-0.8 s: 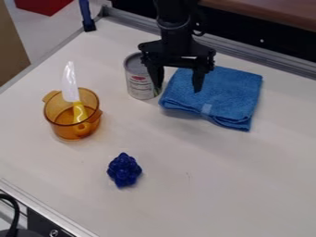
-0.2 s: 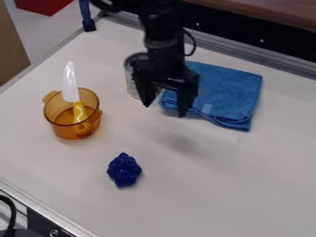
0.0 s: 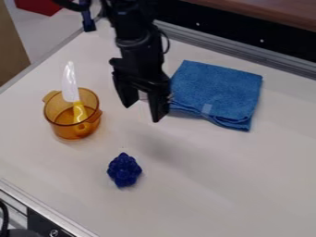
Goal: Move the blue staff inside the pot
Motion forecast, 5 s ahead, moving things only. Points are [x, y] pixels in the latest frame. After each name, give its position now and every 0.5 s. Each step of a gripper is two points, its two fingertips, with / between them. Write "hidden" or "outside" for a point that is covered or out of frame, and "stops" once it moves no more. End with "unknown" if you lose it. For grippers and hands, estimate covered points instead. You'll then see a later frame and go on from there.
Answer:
blue toy berry cluster: [124, 170] [124, 170] [124, 170] [124, 170] [124, 169] [123, 167] [121, 148] [113, 105] [83, 77] [74, 89] [69, 96]
black robot gripper: [127, 108]/[156, 122] [112, 130]/[139, 149] [110, 143]/[136, 163] [105, 151]/[133, 171] [106, 154]/[134, 172] [110, 157]/[137, 173] [110, 142]/[138, 153] [100, 101]/[131, 106] [70, 76]/[100, 77] [62, 86]/[89, 89] [57, 93]/[83, 97]

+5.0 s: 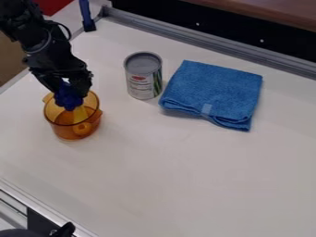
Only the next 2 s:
blue toy berry cluster: [69, 96] [61, 112] stops
black robot gripper: [57, 93]/[83, 97] [52, 91]/[85, 95] [81, 95]/[116, 100] [110, 98]/[147, 104] [127, 100]/[165, 106]

